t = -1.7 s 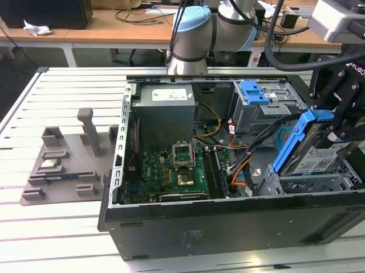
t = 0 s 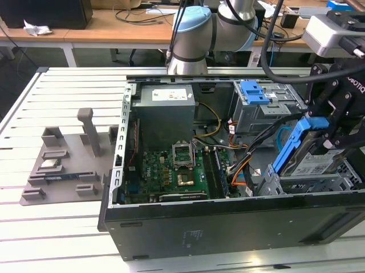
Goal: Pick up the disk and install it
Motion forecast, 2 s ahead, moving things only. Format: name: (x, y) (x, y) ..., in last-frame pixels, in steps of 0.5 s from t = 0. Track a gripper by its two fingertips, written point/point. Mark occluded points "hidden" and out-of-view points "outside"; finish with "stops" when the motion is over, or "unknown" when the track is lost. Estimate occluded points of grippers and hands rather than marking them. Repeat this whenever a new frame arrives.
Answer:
hard disk in blue caddy: (317, 150) (293, 184) stops
black robot gripper: (308, 144)/(315, 152) (299, 139)/(318, 155) (303, 141)/(315, 151) (304, 143)/(312, 149) (305, 143)/(309, 147)

